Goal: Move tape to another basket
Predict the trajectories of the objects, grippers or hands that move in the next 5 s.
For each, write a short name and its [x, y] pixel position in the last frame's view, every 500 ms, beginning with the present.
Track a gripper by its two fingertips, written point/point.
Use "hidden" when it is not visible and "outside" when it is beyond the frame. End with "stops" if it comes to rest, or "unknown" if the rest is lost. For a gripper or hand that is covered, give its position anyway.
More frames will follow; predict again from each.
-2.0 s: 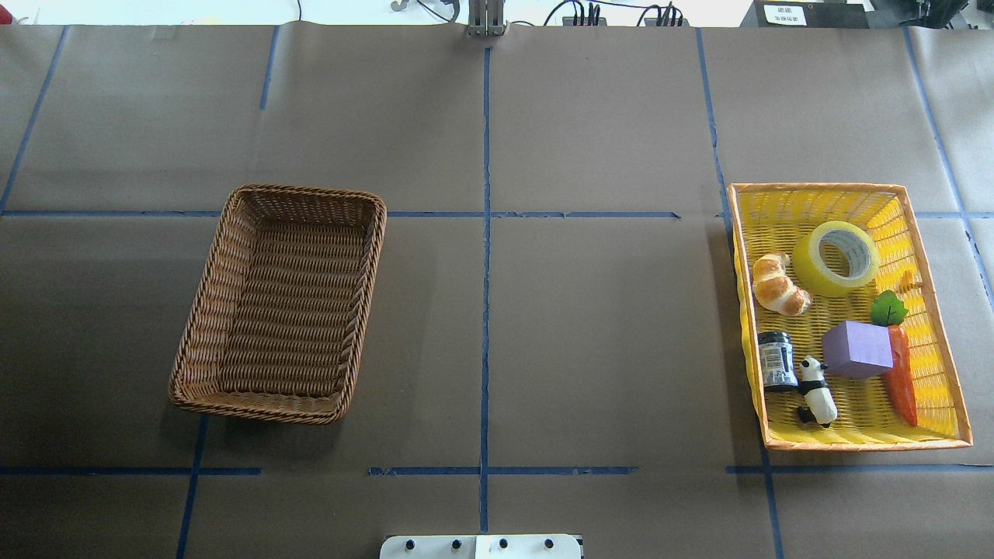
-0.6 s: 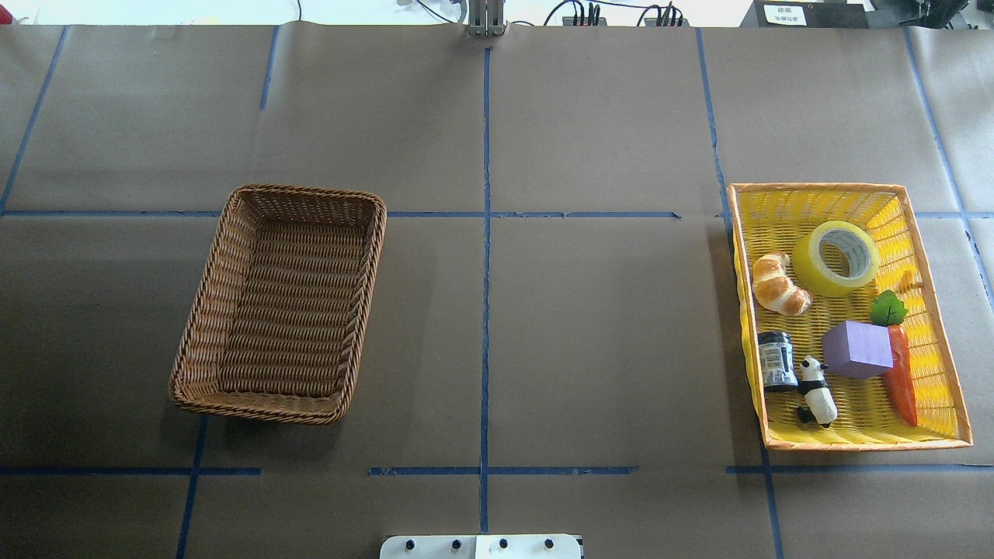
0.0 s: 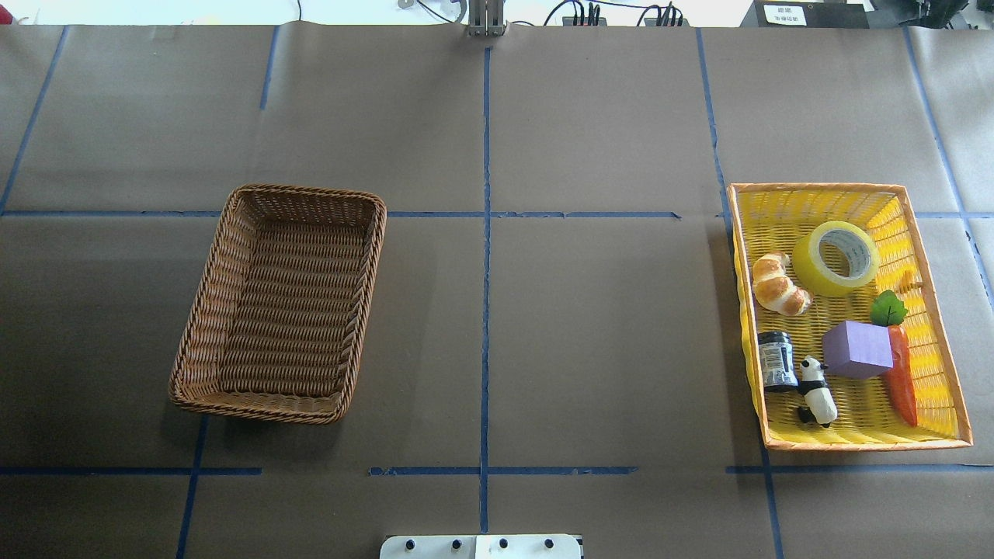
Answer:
yellow tape roll: [836, 258] [836, 258] [836, 258] [836, 258] [836, 258] [836, 258] [836, 258] [836, 258] [833, 258] [856, 253] [874, 225]
robot's right gripper: outside outside outside [958, 195]/outside [886, 221]/[945, 224] [861, 240]/[917, 239] [844, 259]/[898, 255] [829, 263]/[882, 259] [831, 261]/[872, 258] [866, 258]/[877, 258] [895, 230]/[905, 231]

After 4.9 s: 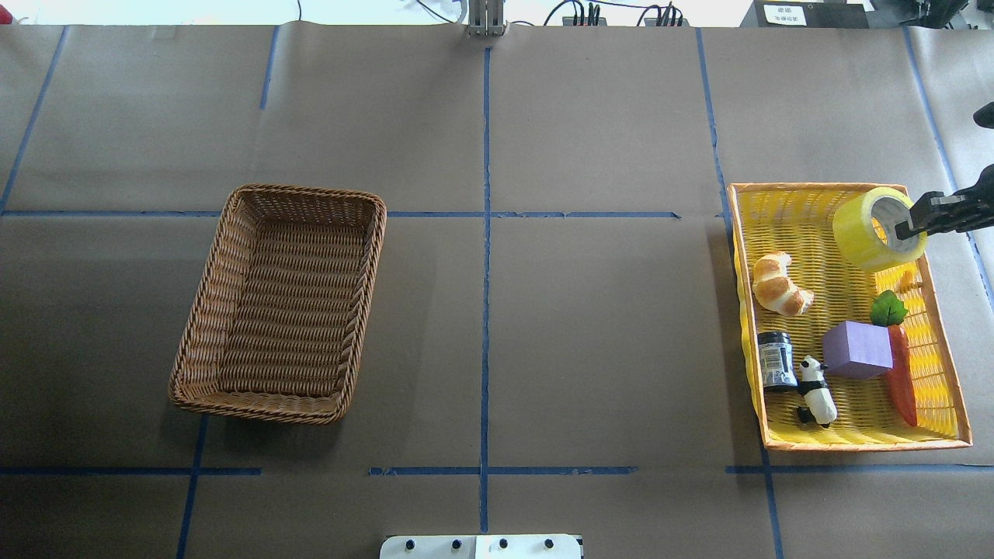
yellow tape roll: [879, 230] [834, 183] [719, 184] [632, 217] [583, 234] [551, 254] [534, 299] [528, 326] [521, 352] [507, 393] [496, 417]
robot's left gripper: outside outside outside [57, 227]/[105, 204] [182, 242]/[223, 202] [245, 234]/[265, 175] [276, 276]/[278, 209] [344, 312]/[322, 241] [428, 365]/[405, 289] [443, 366]/[420, 288] [454, 363]/[431, 285]
robot's right gripper: [895, 235]/[905, 236] [853, 189]/[863, 191] [736, 199]/[745, 205] [646, 236]/[655, 244] [598, 256]/[605, 265] [561, 277]/[566, 287] [542, 322]/[546, 332] [536, 348]/[539, 358] [529, 370]/[532, 379] [516, 410]/[520, 418] [506, 435]/[510, 444]

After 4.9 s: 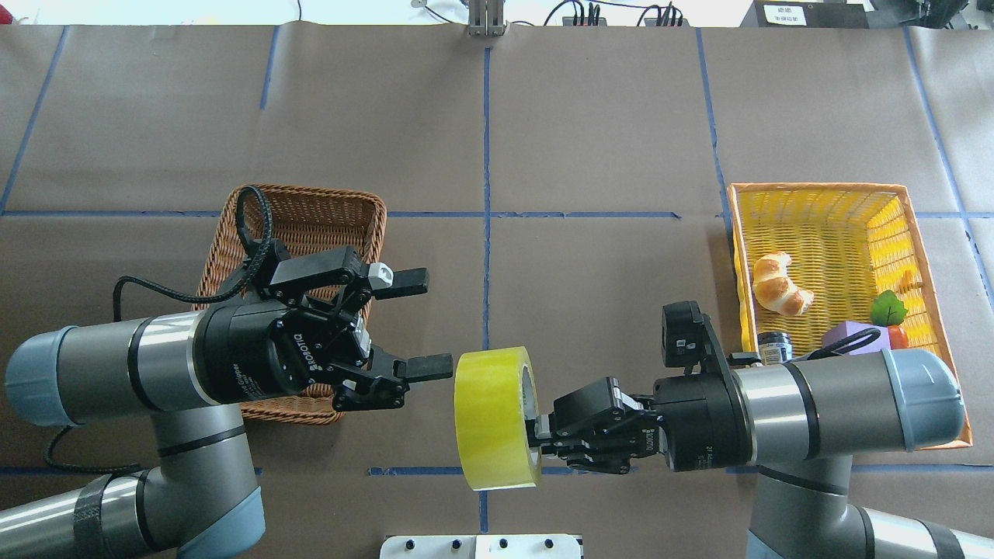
yellow tape roll: [497, 418] [490, 409] [487, 408] [484, 406] [478, 402] [465, 378] [436, 325] [414, 288] [388, 273] [335, 272] [287, 282]
robot's left gripper: [452, 362]/[429, 284] [465, 372]/[443, 294] [482, 385]/[460, 306] [491, 391]/[472, 321] [495, 364]/[491, 348] [491, 357]/[487, 341] [451, 288]/[446, 271] [434, 249]/[435, 235] [417, 248]/[424, 237] [368, 248]/[379, 241] [323, 272]/[335, 269]
robot's right gripper: [507, 435]/[511, 443] [499, 427]/[503, 436] [498, 427]/[501, 435] [494, 427]/[498, 435] [492, 412]/[504, 441] [499, 402]/[515, 446] [510, 386]/[525, 429] [543, 286]/[565, 321] [575, 228]/[615, 247] [631, 196]/[685, 202] [702, 204]/[762, 190]

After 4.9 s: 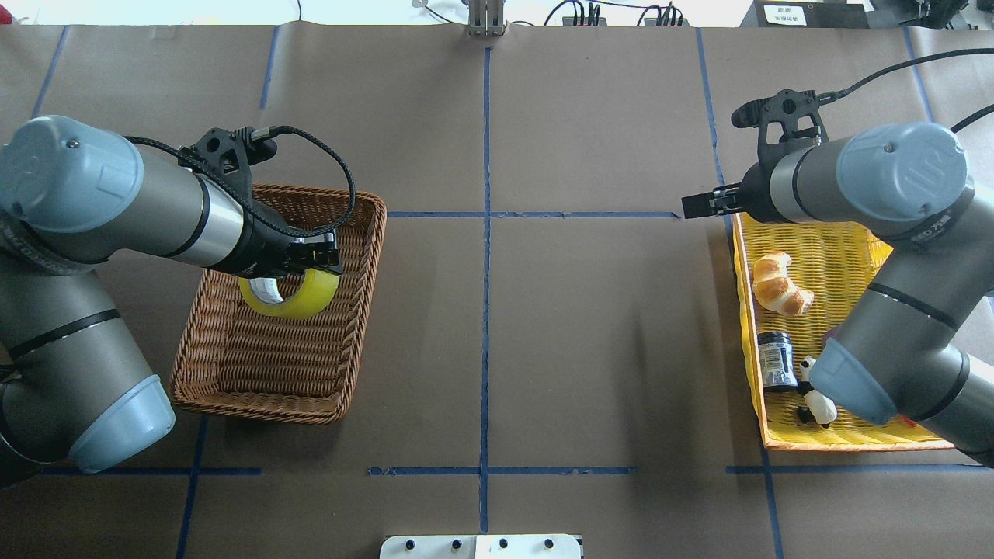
robot's left gripper: [326, 269]/[339, 266] [310, 283]/[322, 281] [310, 293]/[322, 292] [289, 290]/[324, 291] [255, 280]/[315, 286] [189, 253]/[256, 267] [51, 226]/[118, 243] outside outside outside outside
robot's right gripper: [692, 205]/[751, 193] [832, 170]/[891, 147] [940, 168]/outside [979, 182]/outside [989, 184]/outside outside outside outside outside stops

